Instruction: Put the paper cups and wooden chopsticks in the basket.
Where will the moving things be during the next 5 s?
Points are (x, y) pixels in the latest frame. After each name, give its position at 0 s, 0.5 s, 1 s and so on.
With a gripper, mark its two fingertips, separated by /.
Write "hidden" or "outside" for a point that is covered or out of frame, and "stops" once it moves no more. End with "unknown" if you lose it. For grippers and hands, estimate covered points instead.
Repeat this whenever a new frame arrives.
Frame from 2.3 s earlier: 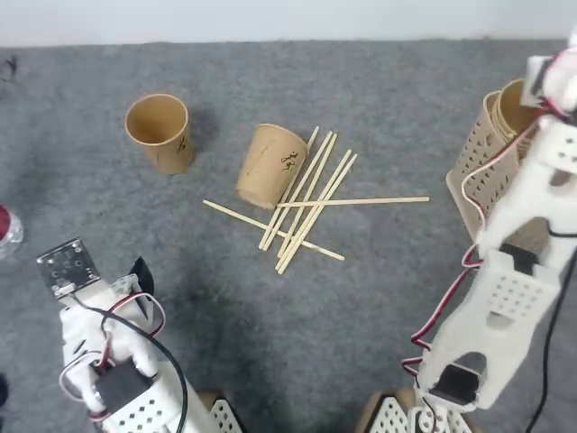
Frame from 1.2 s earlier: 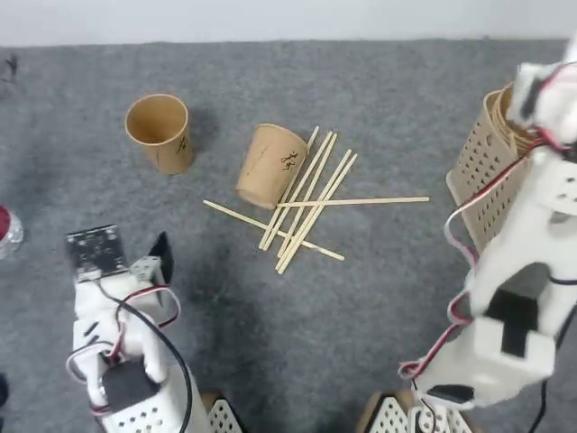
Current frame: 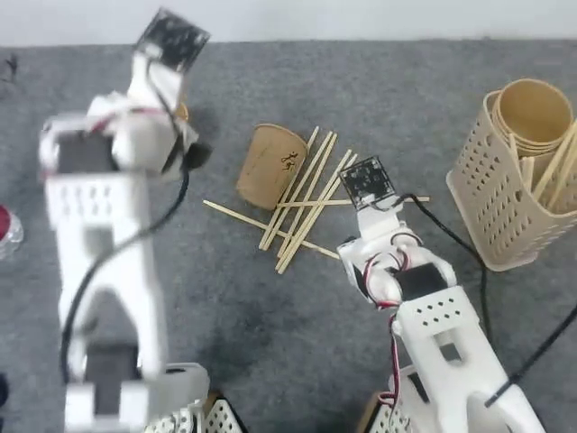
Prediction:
brown paper cup: (160, 133) (160, 133) (158, 132) (168, 154) (185, 190) (202, 227) (206, 236) (207, 239) (208, 241) stops
left gripper: (151, 133)/(209, 152) (159, 128)/(204, 146) (167, 138)/(187, 151) (179, 164)/(187, 172) (195, 204)/(203, 211) (211, 245)/(219, 251) (171, 271)/(189, 269) (117, 295)/(146, 282) (63, 318)/(103, 294) (58, 327)/(104, 303) (58, 327)/(104, 303)
right gripper: (362, 257)/(380, 250) (362, 257)/(380, 250) (362, 257)/(380, 250) (369, 255)/(387, 248) (379, 250)/(398, 245) (390, 246)/(409, 242) (352, 242)/(371, 233) (302, 237)/(321, 221) (252, 232)/(271, 210) (222, 227)/(240, 209) (227, 226)/(235, 217)

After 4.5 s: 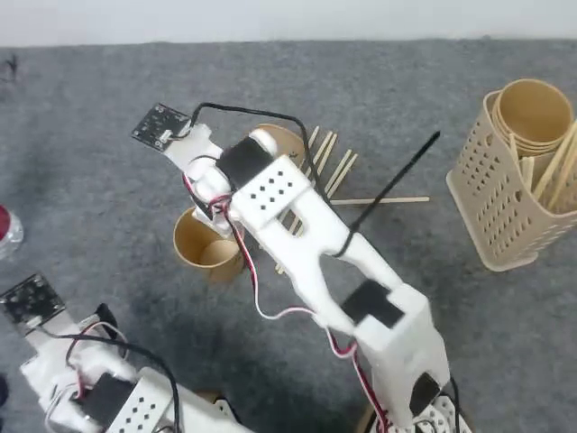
brown paper cup: (208, 242) (210, 243) (350, 69) (513, 81) (542, 97) (539, 109) (537, 119) (534, 124) (534, 124) hidden (534, 124)
left gripper: (58, 327)/(104, 303) (58, 327)/(104, 303) (59, 327)/(106, 305) (59, 327)/(106, 305) (59, 327)/(106, 305) (59, 327)/(106, 305) (59, 327)/(106, 305) (59, 327)/(106, 305) (61, 323)/(110, 302) (83, 235)/(157, 215) (143, 148)/(228, 151)
right gripper: (222, 227)/(240, 209) (227, 226)/(235, 217) (383, 72)/(393, 66) (539, 96)/(546, 95) (566, 111)/(574, 113) (562, 110)/(573, 112) (559, 106)/(572, 108) (552, 110)/(571, 113) (563, 104)/(575, 108) (493, 132)/(516, 131) (371, 178)/(394, 172)

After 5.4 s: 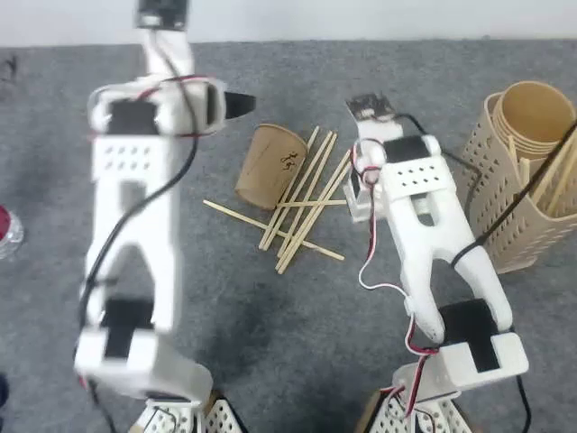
brown paper cup: (270, 166) (270, 166) (269, 175) (265, 190) (254, 208) (242, 221) (237, 213) (225, 194) (225, 194) (227, 196) (237, 204)
wooden chopstick: (353, 202) (353, 202) (354, 206) (355, 211) stops
wooden chopstick: (273, 230) (273, 230) (272, 234) (270, 242) (268, 250) (267, 255) stops
left gripper: (176, 106)/(255, 102) (214, 117)/(264, 114) (233, 131)/(263, 130) (238, 146)/(257, 149) (224, 164)/(235, 171) (193, 211)/(204, 221) (168, 239)/(186, 244) (138, 188)/(168, 178) (151, 159)/(185, 145) (168, 148)/(197, 135) (205, 168)/(227, 162)
right gripper: (368, 202)/(389, 197) (368, 211)/(387, 206) (368, 215)/(387, 209) stops

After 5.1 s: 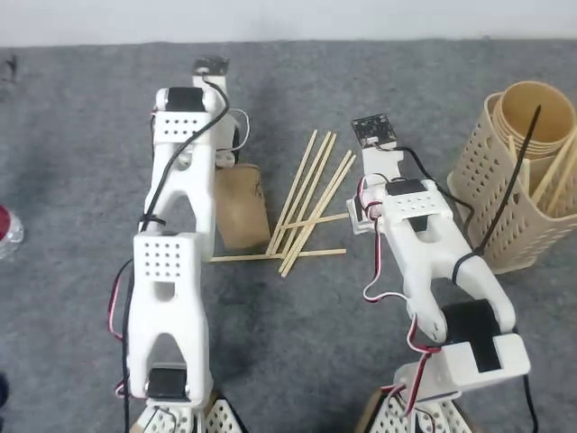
brown paper cup: (239, 206) (242, 230) (237, 245) (233, 257) (233, 257) (233, 257) (233, 257) (266, 222) (374, 183) (482, 144) (544, 117)
left gripper: (213, 171)/(233, 168) (219, 207)/(229, 206) (180, 217)/(202, 225) (149, 226)/(180, 240) outside outside outside outside outside outside outside
right gripper: (371, 216)/(389, 210) (371, 216)/(389, 210) (371, 214)/(390, 208) (360, 214)/(379, 206) (301, 222)/(320, 205) (244, 252)/(264, 229) (251, 245)/(261, 234) (286, 207)/(295, 198) (396, 180)/(403, 176) (506, 154)/(511, 153) (571, 134)/(575, 135)

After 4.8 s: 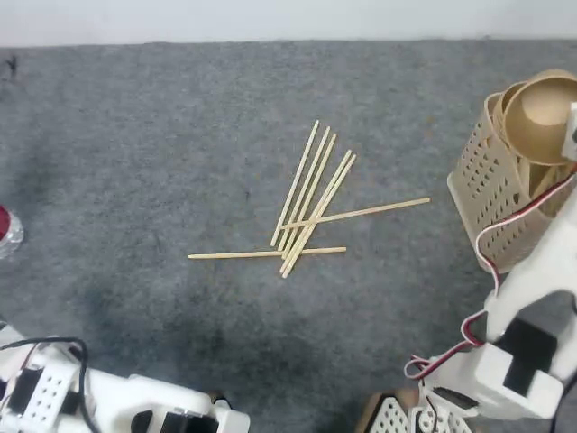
wooden chopstick: (355, 214) (355, 214) (355, 214) (355, 214) (355, 214) (355, 214) (355, 214) (354, 207) (353, 207) (353, 194) (392, 135)
right gripper: (572, 138)/(575, 140) (570, 127)/(575, 129) (556, 124)/(573, 128) (554, 126)/(574, 129) (442, 157)/(461, 148) (366, 191)/(380, 172) (364, 214)/(370, 191) (361, 215)/(363, 196) (362, 211)/(363, 198) (364, 198)/(365, 191) (406, 147)/(410, 141)

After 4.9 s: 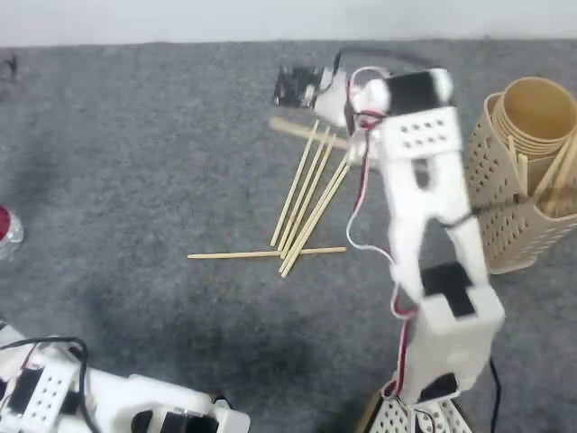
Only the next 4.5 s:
wooden chopstick: (353, 147) (546, 86) (565, 153) hidden hidden (555, 177) (557, 180) stops
right gripper: (371, 156)/(374, 149) (543, 110)/(552, 109) (561, 155)/(570, 156) (567, 138)/(575, 134) (561, 143)/(575, 133) (458, 169)/(484, 161) (367, 194)/(393, 184) (307, 198)/(328, 187) (317, 189)/(340, 189) (324, 188)/(339, 189)

